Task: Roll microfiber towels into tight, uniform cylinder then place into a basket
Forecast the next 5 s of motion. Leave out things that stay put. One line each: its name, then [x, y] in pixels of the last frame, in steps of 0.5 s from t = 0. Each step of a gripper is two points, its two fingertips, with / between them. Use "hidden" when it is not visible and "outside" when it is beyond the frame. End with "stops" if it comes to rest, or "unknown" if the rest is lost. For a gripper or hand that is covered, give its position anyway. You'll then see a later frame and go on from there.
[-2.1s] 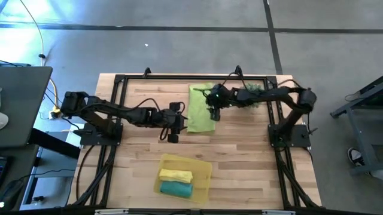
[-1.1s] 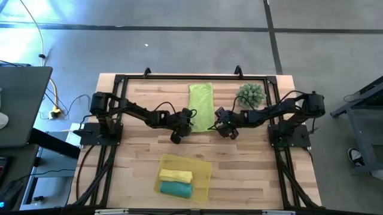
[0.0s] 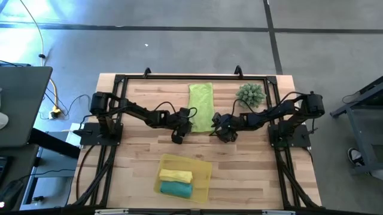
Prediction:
robot's left gripper: [192, 126]/[191, 132] [193, 126]/[191, 132] [193, 126]/[192, 133] [195, 124]/[194, 131] [194, 129]/[193, 136] [199, 125]/[199, 132] [203, 117]/[204, 123] [199, 110]/[201, 116] [197, 116]/[198, 119] stops
robot's right gripper: [216, 131]/[211, 126] [215, 128]/[211, 125] [214, 128]/[214, 127] [209, 126]/[209, 126] [210, 117]/[210, 117] [213, 114]/[213, 114] [213, 113]/[213, 113] [213, 113]/[213, 113] [211, 115]/[213, 113] [212, 127]/[211, 122] [212, 121]/[211, 117]

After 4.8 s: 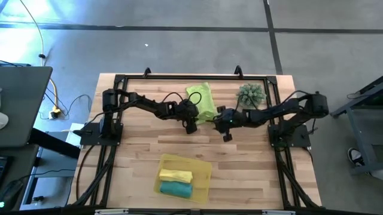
light green microfiber towel: [202, 104] [202, 104] [202, 104] [201, 104] [201, 105] [202, 109] [202, 113] [203, 112] [203, 111] [201, 112] [199, 111]
robot's left gripper: [196, 119]/[197, 121] [196, 119]/[197, 121] [196, 119]/[197, 121] [196, 119]/[197, 121] [197, 119]/[197, 122] [194, 117]/[195, 119] [195, 121]/[195, 123] [199, 132]/[199, 136] [198, 122]/[198, 127] [196, 127]/[196, 130] [193, 126]/[194, 126]
robot's right gripper: [212, 128]/[211, 123] [215, 118]/[214, 114] [218, 117]/[218, 112] [214, 120]/[213, 115] [212, 119]/[212, 113] [212, 121]/[212, 120] [210, 129]/[210, 129] [211, 125]/[211, 125] [211, 125]/[211, 125] [210, 125]/[211, 123] [212, 130]/[210, 126]

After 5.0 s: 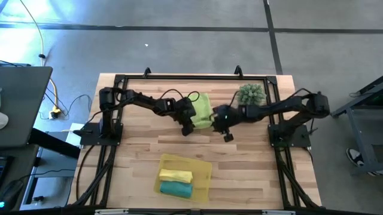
robot's left gripper: [193, 126]/[194, 126] [193, 127]/[193, 127] [193, 127]/[193, 127] [193, 127]/[193, 127] [194, 127]/[194, 127] [194, 127]/[194, 127] [194, 127]/[194, 127] [194, 127]/[194, 127] [194, 126]/[194, 126] [189, 124]/[190, 127] [197, 132]/[197, 135]
robot's right gripper: [212, 130]/[210, 126] [211, 126]/[210, 122] [210, 130]/[210, 126] [209, 126]/[208, 121] [209, 123]/[209, 116] [211, 130]/[211, 122] [207, 127]/[207, 120] [207, 124]/[206, 117] [208, 122]/[207, 120] [207, 129]/[207, 129] [208, 130]/[208, 130]

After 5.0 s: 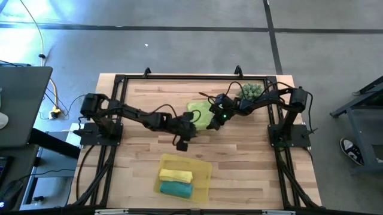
robot's left gripper: [197, 132]/[197, 135] [196, 124]/[196, 127] [191, 126]/[191, 128] [190, 126]/[190, 129] [198, 127]/[198, 132] [192, 125]/[193, 131] [193, 130]/[193, 130] [188, 125]/[188, 125] stops
robot's right gripper: [208, 130]/[208, 130] [208, 130]/[208, 130] [208, 130]/[208, 130] [208, 129]/[208, 128] [208, 128]/[208, 128] [208, 128]/[208, 128] [208, 129]/[208, 127] [208, 134]/[207, 130] [206, 130]/[205, 127] [205, 127]/[203, 120] [203, 125]/[202, 118]

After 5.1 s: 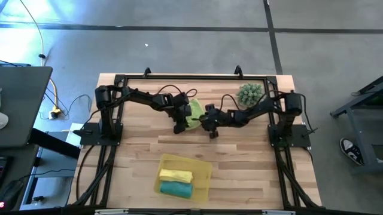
light green microfiber towel: [193, 114] [192, 115] [193, 119] [193, 123] [196, 125] stops
robot's left gripper: [188, 127]/[188, 127] [187, 125]/[187, 126] [184, 125]/[184, 125] [176, 114]/[176, 118] [185, 130]/[184, 135] [190, 128]/[190, 132] [188, 132]/[188, 136] [187, 137]/[187, 138] [185, 136]/[185, 136] [185, 133]/[185, 133] [185, 133]/[185, 133]
robot's right gripper: [203, 124]/[202, 118] [203, 123]/[203, 123] [201, 134]/[201, 134] [202, 136]/[202, 136] [204, 136]/[204, 136] [204, 135]/[204, 135] [204, 135]/[204, 135] [204, 135]/[204, 135] [205, 131]/[205, 128] [205, 136]/[204, 131] [205, 143]/[203, 135]

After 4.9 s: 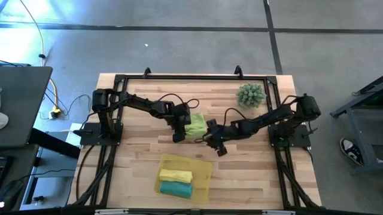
robot's left gripper: [185, 133]/[185, 133] [185, 133]/[185, 133] [185, 133]/[185, 133] [185, 133]/[185, 133] [185, 133]/[185, 133] [185, 134]/[185, 135] [184, 130]/[184, 130] [181, 122]/[181, 127] [191, 132]/[190, 139] [192, 126]/[190, 134] [189, 137]/[188, 137]
robot's right gripper: [206, 143]/[203, 136] [204, 136]/[202, 129] [203, 138]/[200, 131] [203, 136]/[201, 129] [204, 135]/[202, 128] [203, 131]/[203, 128] [204, 134]/[204, 134] stops

